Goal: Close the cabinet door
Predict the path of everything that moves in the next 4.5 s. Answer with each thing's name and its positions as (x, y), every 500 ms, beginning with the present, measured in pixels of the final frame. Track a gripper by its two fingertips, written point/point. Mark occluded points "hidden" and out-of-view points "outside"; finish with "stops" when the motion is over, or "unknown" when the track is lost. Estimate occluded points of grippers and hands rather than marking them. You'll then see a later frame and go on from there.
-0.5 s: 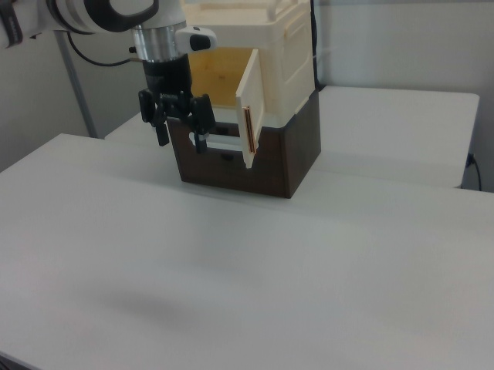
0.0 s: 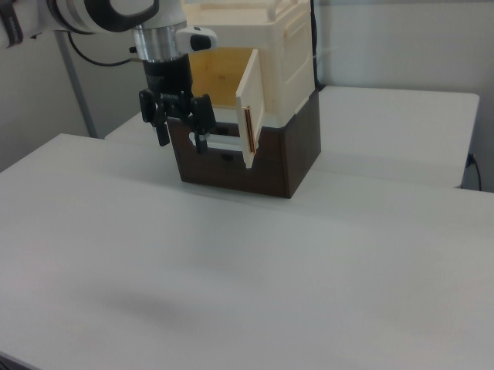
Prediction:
cream cabinet door: (251, 105) (251, 105) (251, 105) (251, 105) (251, 105) (251, 105) (251, 105) (236, 101) (218, 97) (208, 94)
black robot gripper: (164, 144)/(201, 152) (168, 148)/(197, 154) (171, 151)/(193, 156) (189, 155)/(196, 156) (218, 151)/(221, 151) (250, 145)/(253, 144) (283, 138)/(286, 137) (261, 131)/(264, 129) (227, 122)/(230, 121) (208, 118)/(211, 116)

